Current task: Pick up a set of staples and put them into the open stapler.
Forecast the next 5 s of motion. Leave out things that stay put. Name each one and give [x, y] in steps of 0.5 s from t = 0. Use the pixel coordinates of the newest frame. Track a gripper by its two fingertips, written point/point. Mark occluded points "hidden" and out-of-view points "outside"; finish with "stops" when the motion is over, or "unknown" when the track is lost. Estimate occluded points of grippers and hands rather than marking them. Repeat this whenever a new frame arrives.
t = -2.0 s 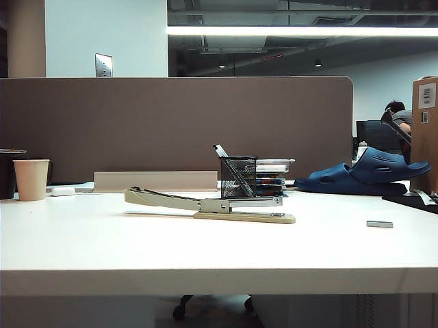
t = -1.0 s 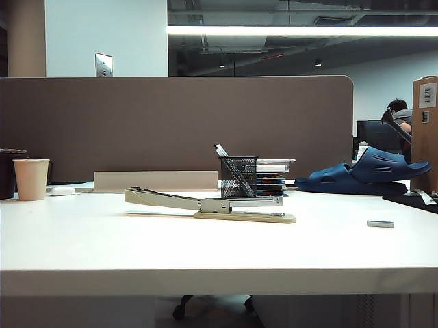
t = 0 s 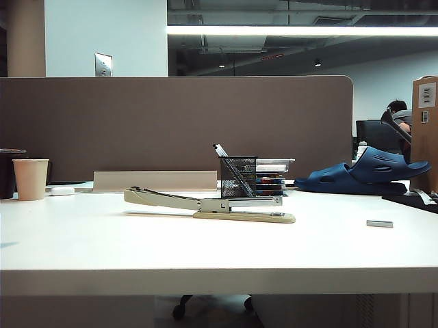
silver strip of staples: [380, 224] [380, 224] [380, 224] [380, 224] [381, 224] [383, 224] [380, 220] [334, 185] [279, 167] [257, 183] [258, 193]
robot's left gripper: outside [81, 56]/[81, 56] [90, 93]/[90, 93] [90, 94]/[90, 94] [89, 97]/[89, 97] [89, 98]/[89, 98] [89, 98]/[89, 98] [92, 94]/[92, 94] [100, 85]/[100, 85] [98, 90]/[98, 90] [97, 92]/[97, 92]
robot's right gripper: outside [417, 104]/[420, 105] [395, 177]/[403, 175] [380, 217]/[386, 212] [370, 225]/[375, 222] [381, 226]/[384, 225] [382, 225]/[383, 224] [332, 182]/[333, 182] [275, 167]/[276, 167] [253, 181]/[255, 182] [254, 192]/[256, 192]

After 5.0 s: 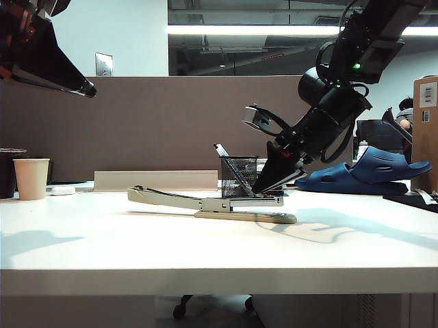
robot's left gripper: [97, 92]/[97, 92] [97, 93]/[97, 93] [97, 93]/[97, 93] [96, 93]/[96, 93] [96, 93]/[96, 93] [96, 94]/[96, 94] [96, 94]/[96, 94] [95, 95]/[95, 95] [95, 97]/[95, 97] [94, 97]/[94, 97] [75, 95]/[75, 95]
robot's right gripper: [254, 192]/[256, 192] [254, 192]/[255, 192] [255, 194]/[259, 195] [256, 187]/[261, 188] [256, 190]/[259, 190] [258, 193]/[262, 193] [258, 195]/[262, 195] [258, 194]/[260, 194] [253, 181]/[256, 181] [255, 145]/[256, 145] [312, 51]/[313, 51]

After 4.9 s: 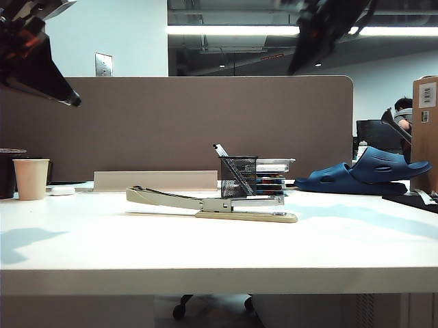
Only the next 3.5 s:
robot's left gripper: [81, 102]/[81, 102] [33, 14]/[33, 14] outside outside outside outside outside outside
robot's right gripper: [291, 73]/[292, 73] outside outside outside outside outside outside outside

